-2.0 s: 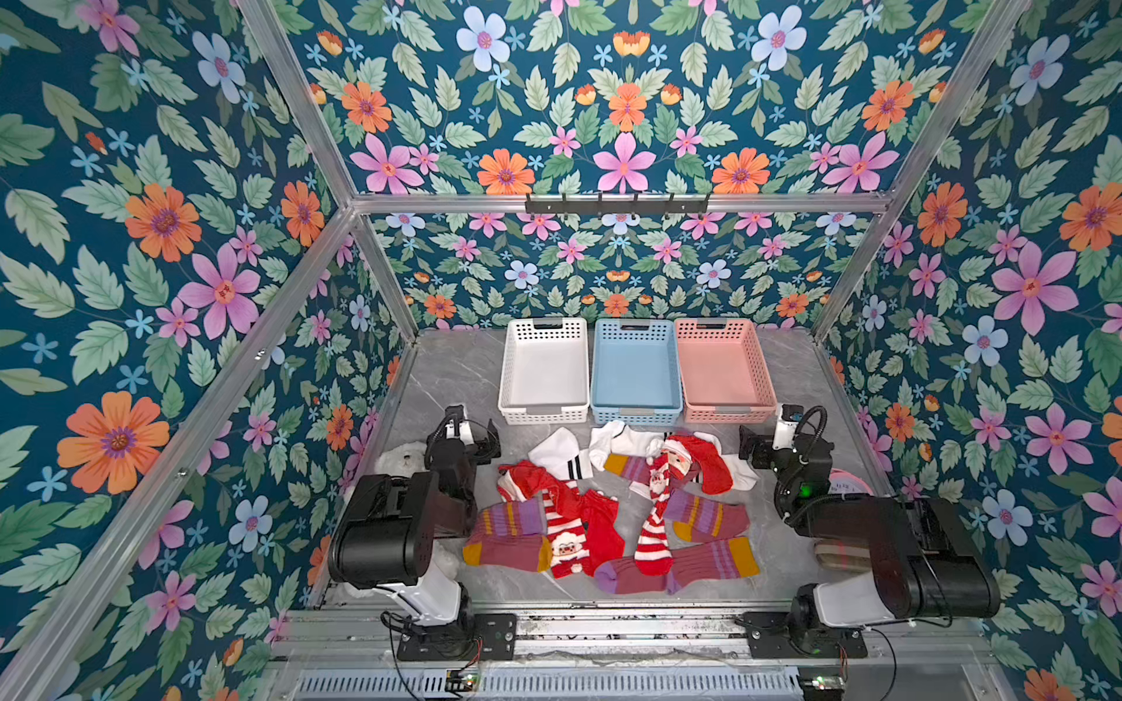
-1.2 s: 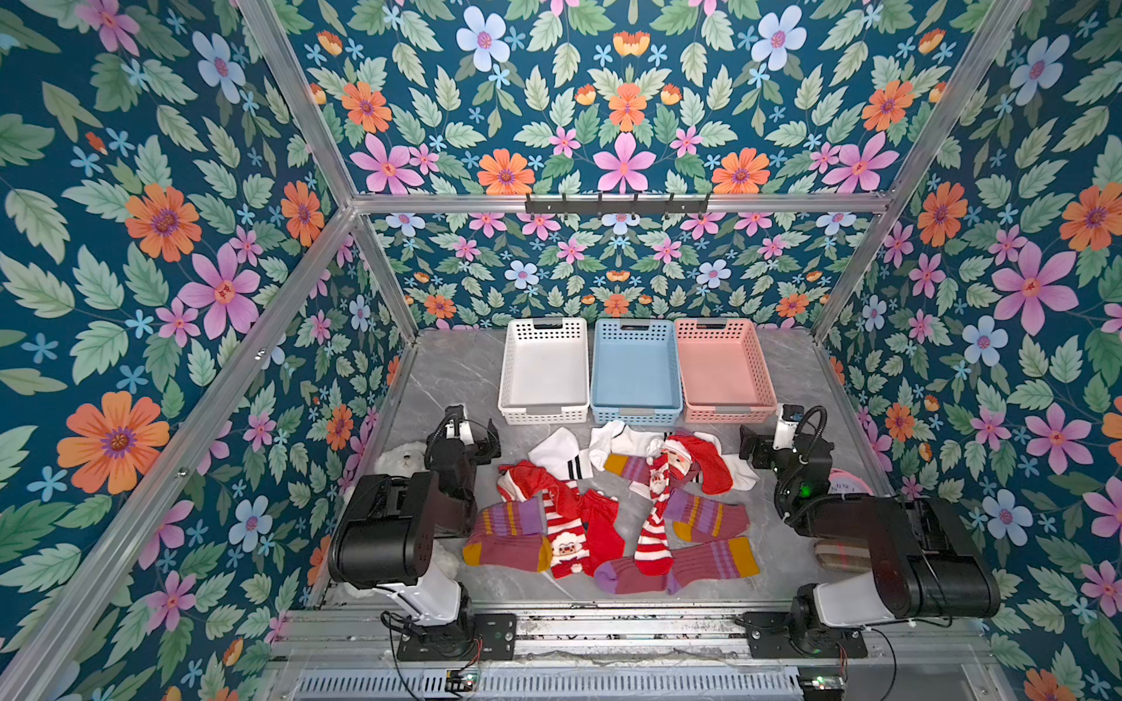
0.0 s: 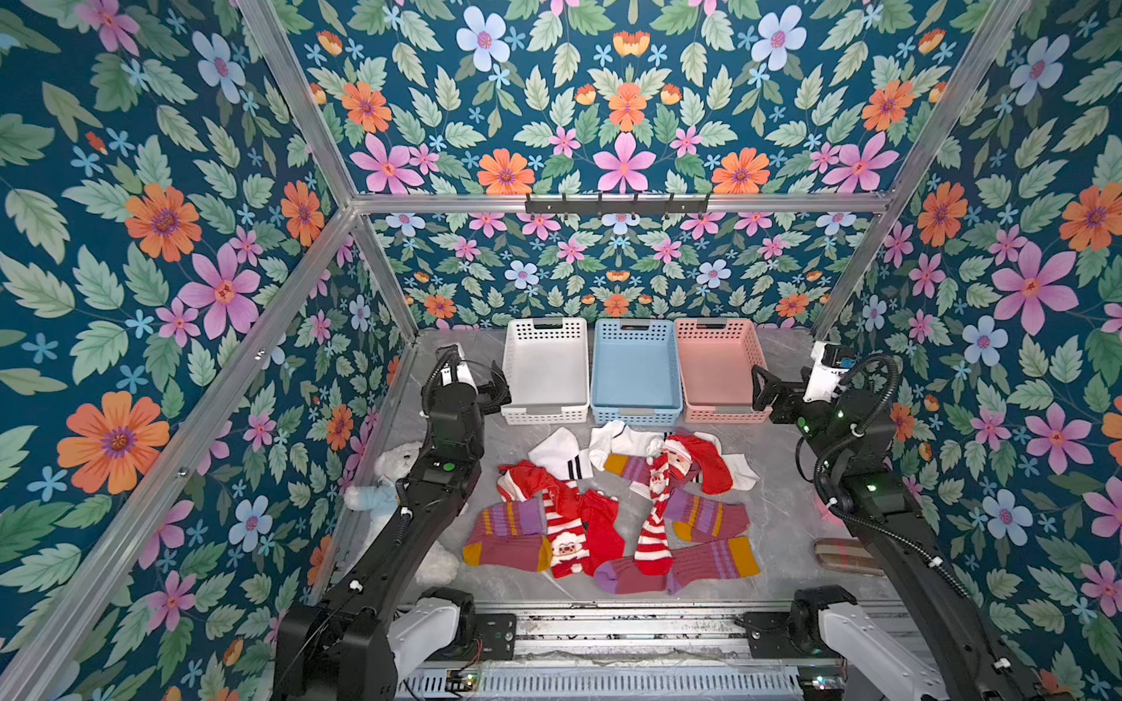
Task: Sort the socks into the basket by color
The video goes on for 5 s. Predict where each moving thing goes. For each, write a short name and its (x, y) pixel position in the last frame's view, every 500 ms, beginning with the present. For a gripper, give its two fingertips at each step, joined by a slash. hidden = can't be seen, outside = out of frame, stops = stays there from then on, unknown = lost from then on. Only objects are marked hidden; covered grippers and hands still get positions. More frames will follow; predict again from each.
white ankle sock: (605, 442) (605, 442) (605, 442) (605, 442) (604, 444) (592, 433) (574, 411) (556, 390) (551, 388) (554, 397) hidden
left gripper: (477, 370)/(498, 366) (493, 373)/(512, 370) (505, 389)/(524, 386) (506, 396)/(526, 393) (508, 398)/(527, 395) (507, 401)/(526, 400) (505, 407)/(524, 405) (502, 413)/(522, 411) (505, 416)/(524, 414) (510, 417)/(531, 415) (525, 410)/(545, 408)
right gripper: (754, 396)/(756, 368) (705, 421)/(694, 398) (614, 452)/(619, 433) (600, 455)/(607, 436) (599, 452)/(604, 441) (590, 438)/(594, 431) (574, 417)/(578, 410) (559, 396)/(562, 389) (564, 393)/(568, 382) (583, 401)/(588, 384) (607, 417)/(612, 398)

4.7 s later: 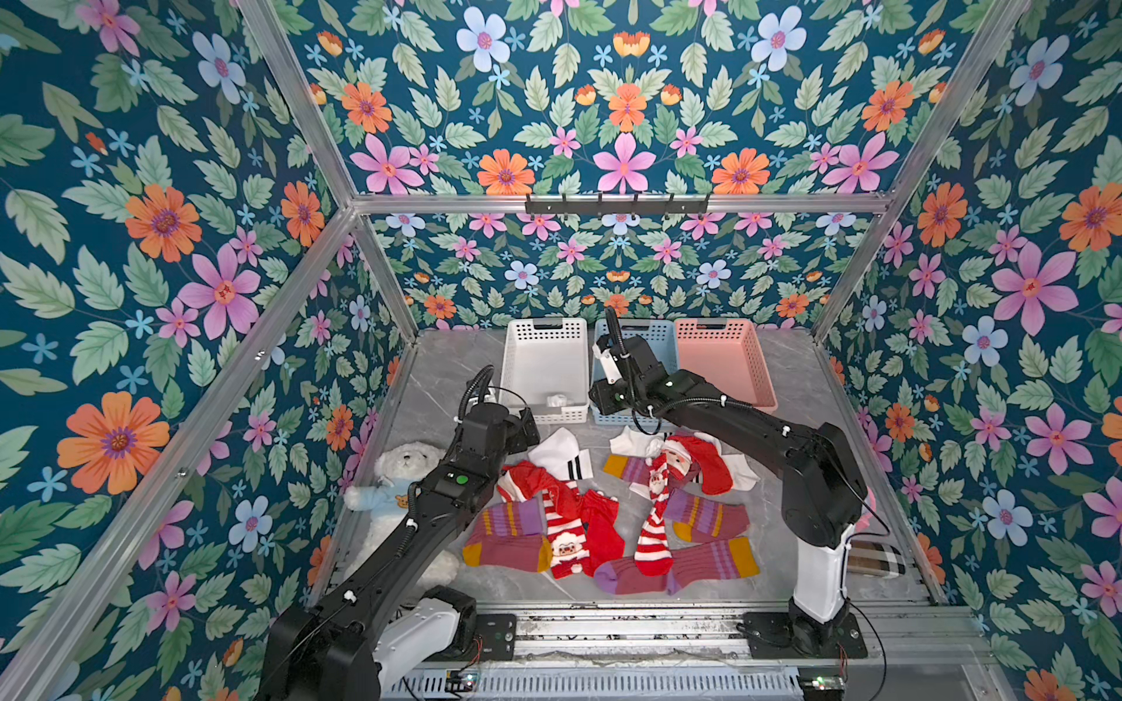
red and white striped sock: (656, 519) (656, 519) (656, 519) (656, 519) (656, 519) (656, 519) (656, 519) (656, 519) (656, 519) (658, 505) (661, 478)
left gripper: (512, 417)/(533, 415) (533, 406)/(553, 403) (547, 399)/(567, 398) (552, 398)/(567, 398) (554, 387)/(562, 387) (553, 360)/(560, 360) (550, 360)/(560, 360) (547, 378)/(561, 379) (543, 396)/(563, 398) stops
right gripper: (591, 405)/(596, 386) (618, 425)/(622, 406) (636, 435)/(639, 416) (642, 436)/(645, 417) (646, 438)/(650, 419) (652, 442)/(656, 423) (654, 450)/(660, 432) (655, 461)/(661, 446) (656, 471)/(663, 459) (661, 460)/(664, 453) (668, 442)/(670, 435)

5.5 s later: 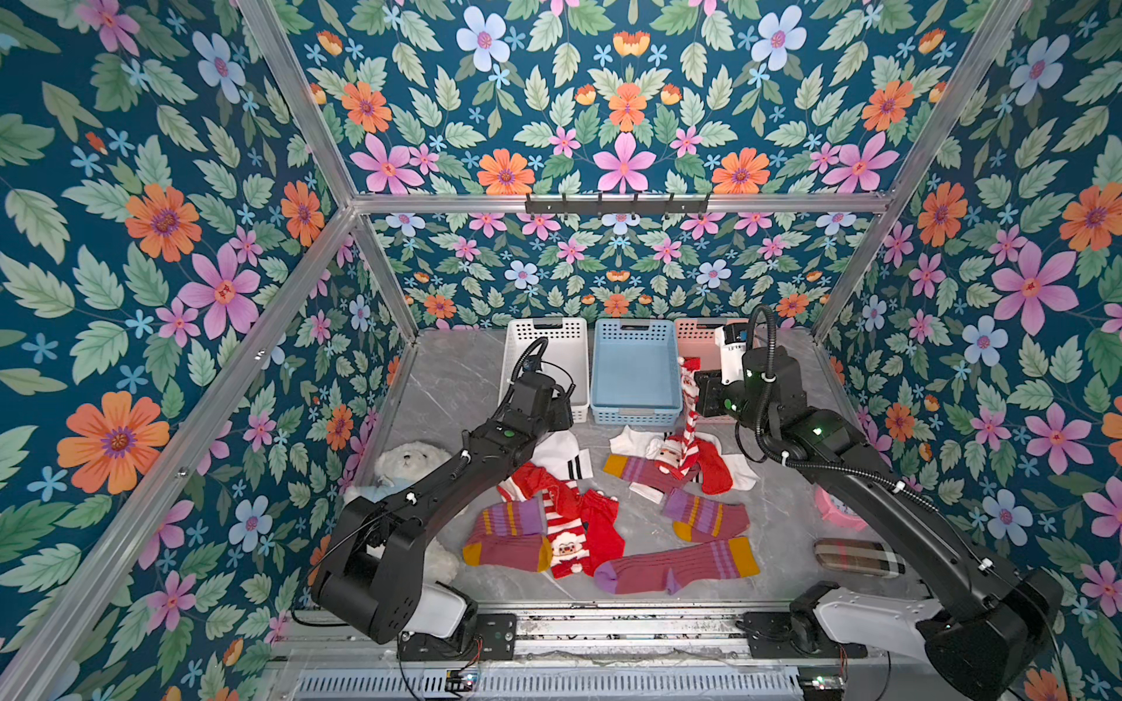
red and white striped sock: (689, 414) (709, 381) (718, 365) (713, 373) (706, 379) stops
left gripper: (549, 401)/(570, 403) (548, 408)/(569, 411) (546, 413)/(567, 416) (544, 415)/(565, 419) (541, 418)/(562, 421) (544, 431)/(565, 436) (558, 467)/(576, 476) (579, 511)/(591, 526) (586, 537)/(595, 554) stops
right gripper: (694, 382)/(696, 375) (716, 347)/(719, 340) (728, 329)/(731, 322) (724, 338)/(727, 330) (721, 346)/(725, 334) (718, 358)/(724, 338) (710, 382)/(717, 362) (706, 397)/(713, 378) (704, 403)/(711, 384) (702, 408)/(709, 389) (701, 412)/(708, 393)

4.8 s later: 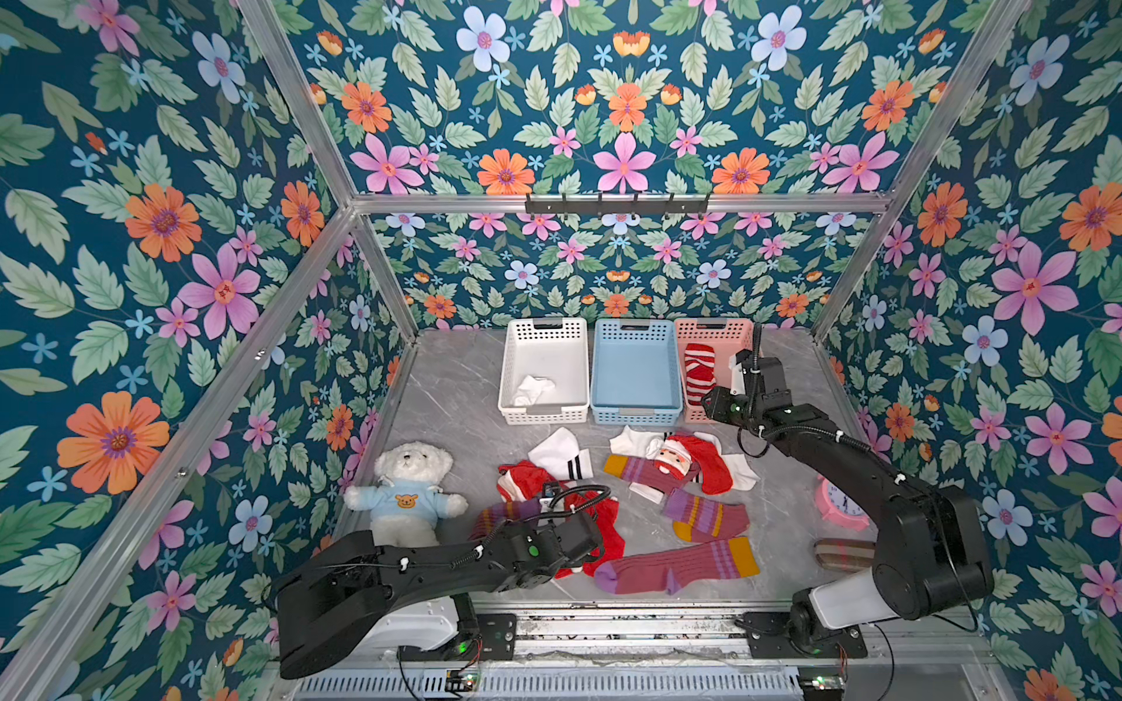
striped Santa sock: (564, 533) (574, 518) (594, 487) (610, 428) (652, 359) (699, 345) (710, 360) (704, 379) stops
left gripper: (580, 549)/(584, 556) (595, 523)/(599, 530) (615, 478)/(621, 484) (619, 417)/(624, 422) (650, 349)/(656, 354) (694, 324)/(699, 329) (707, 341)/(711, 348) (698, 352)/(706, 367) (655, 360)/(668, 371) (612, 389)/(629, 398) (596, 398)/(614, 407)
right gripper: (701, 410)/(708, 391) (702, 414)/(709, 394) (703, 414)/(710, 394) (707, 417)/(713, 398) (715, 428)/(721, 408) (725, 438)/(731, 419) (732, 448)/(737, 428) (733, 450)/(738, 431) (723, 449)/(728, 430) (687, 456)/(689, 436) (661, 457)/(667, 439)

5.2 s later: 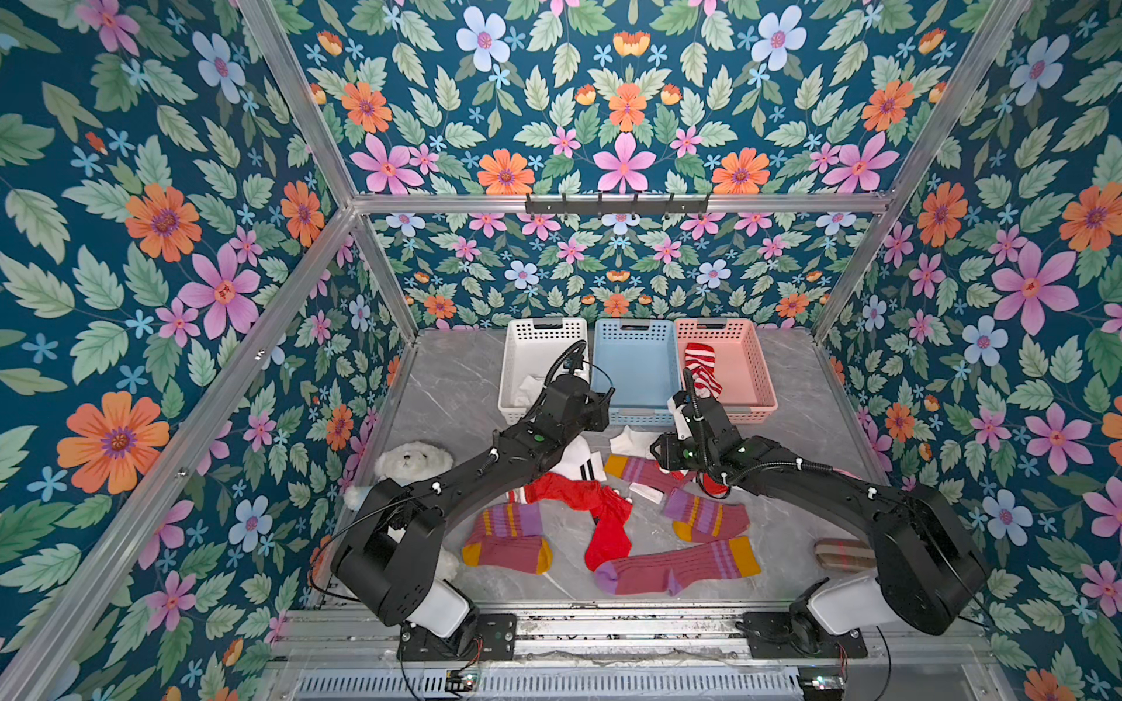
red Santa sock: (696, 461) (696, 461) (695, 461) (692, 452) (697, 417) (726, 376) (732, 358) (719, 352) (722, 343) (721, 352) (720, 360)
right gripper: (652, 457)/(661, 440) (666, 463)/(673, 445) (670, 458)/(673, 451) (674, 446)/(678, 439) (699, 407)/(702, 400) (727, 369)/(730, 362) (733, 352)/(737, 345) (727, 339)/(731, 332) (725, 329)/(730, 320) (716, 351)/(723, 337) (706, 371)/(715, 354)

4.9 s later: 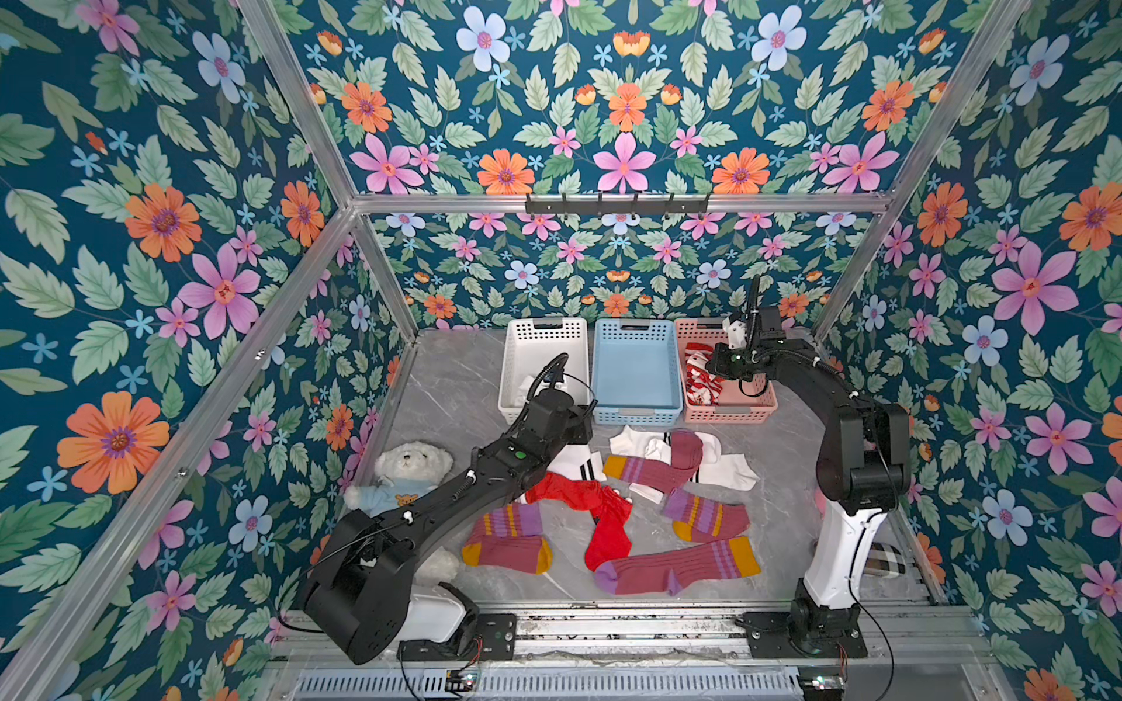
white ankle sock: (638, 443) (638, 443) (638, 443) (643, 445) (648, 447) (651, 448) (654, 450) (657, 449) (662, 446) (639, 418) (592, 379)
left gripper: (575, 408)/(593, 417) (571, 417)/(590, 425) (568, 426)/(587, 433) (597, 427)/(613, 438) (625, 429)/(638, 442) (638, 436)/(648, 448) (647, 445)/(654, 454) (653, 447)/(658, 453) (654, 438)/(659, 444) (629, 408)/(634, 413) (584, 372)/(589, 377)
right gripper: (708, 368)/(717, 350) (697, 385)/(706, 367) (685, 401)/(694, 384) (686, 436)/(695, 418) (687, 470)/(696, 452) (694, 478)/(702, 460) (702, 479)/(709, 460) stops

